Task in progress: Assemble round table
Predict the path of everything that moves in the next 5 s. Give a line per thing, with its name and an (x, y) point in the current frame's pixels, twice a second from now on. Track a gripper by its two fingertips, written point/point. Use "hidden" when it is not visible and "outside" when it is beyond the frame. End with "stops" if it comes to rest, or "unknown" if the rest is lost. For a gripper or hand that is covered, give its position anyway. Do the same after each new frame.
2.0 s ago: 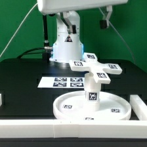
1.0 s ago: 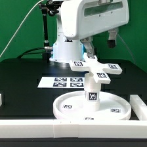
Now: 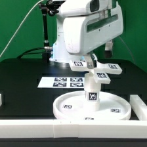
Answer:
gripper: (94, 67)/(107, 58) (90, 70)/(103, 61) (88, 70)/(102, 61) (90, 69)/(100, 63) (95, 65)/(96, 65) (96, 65)/(96, 65) (92, 67)/(100, 61) (92, 64)/(100, 58) (93, 66)/(100, 60) (93, 70)/(100, 63) (91, 73)/(99, 66)

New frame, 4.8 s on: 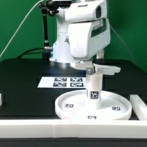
white cross-shaped table base: (95, 69) (93, 70) (93, 70) (91, 70) (87, 70) (82, 70) (82, 70) (87, 70) (95, 70) (99, 71) (99, 71)
white cylindrical table leg: (94, 88) (92, 88) (92, 89) (90, 89) (86, 89) (81, 90) (83, 90) (87, 90) (94, 90) (97, 90) (97, 90)
white round tabletop: (93, 107) (91, 107) (91, 108) (89, 108) (86, 108) (81, 109) (82, 109) (87, 109) (94, 109) (97, 110) (97, 110)
gripper: (92, 73)/(100, 66) (90, 73)/(97, 66) (90, 72)/(96, 67) (85, 72)/(95, 66) (80, 72)/(95, 67) (72, 72)/(90, 69) (73, 71)/(91, 69) (81, 71)/(96, 70) (93, 70)/(102, 70) (95, 68)/(106, 67) (97, 62)/(110, 61)

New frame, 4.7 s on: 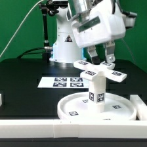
gripper: (97, 62)/(110, 61) (96, 62)/(113, 61) (100, 52)/(125, 48) (96, 55)/(123, 49) (97, 55)/(120, 49) (111, 61)/(116, 55) (110, 61)/(107, 56) (106, 64)/(96, 59) (102, 72)/(94, 65) (102, 73)/(94, 66) (100, 72)/(95, 67)

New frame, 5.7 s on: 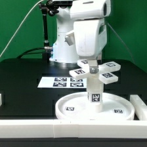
white cross-shaped table base: (95, 71) (97, 71) (98, 72) (99, 72) (98, 71) (98, 71) (98, 71) (99, 71) (100, 71) (100, 71) (98, 72)
gripper: (95, 72)/(97, 67) (94, 71)/(103, 68) (91, 71)/(106, 68) (91, 70)/(108, 68) (87, 70)/(111, 68) (86, 67)/(113, 63) (88, 70)/(114, 67) (88, 72)/(114, 68) (89, 74)/(115, 71) (90, 74)/(109, 72) (89, 74)/(108, 72)

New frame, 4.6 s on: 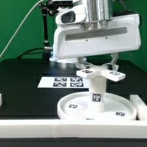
white cross-shaped table base: (99, 71) (97, 72) (98, 72) (98, 72) (97, 72) (95, 71) (95, 71) stops
white cylindrical table leg: (98, 90) (97, 90) (97, 90) (98, 90) (97, 90) (96, 89) (96, 89) stops
gripper: (90, 74)/(109, 72) (89, 74)/(108, 72) (90, 74)/(105, 72) (94, 73)/(102, 73) (97, 74)/(98, 74) (99, 73)/(92, 74) (101, 70)/(91, 71) (106, 57)/(94, 56) (100, 59)/(107, 56) (97, 60)/(114, 55) (100, 57)/(128, 51)

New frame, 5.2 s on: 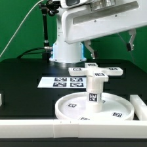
gripper: (99, 57)/(127, 51) (96, 58)/(117, 53) (96, 61)/(110, 56) (95, 68)/(108, 62) (93, 73)/(107, 67) (91, 71)/(106, 65) (88, 74)/(103, 67) (91, 73)/(101, 69) (91, 73)/(101, 69) (87, 72)/(103, 68) (89, 72)/(106, 69)

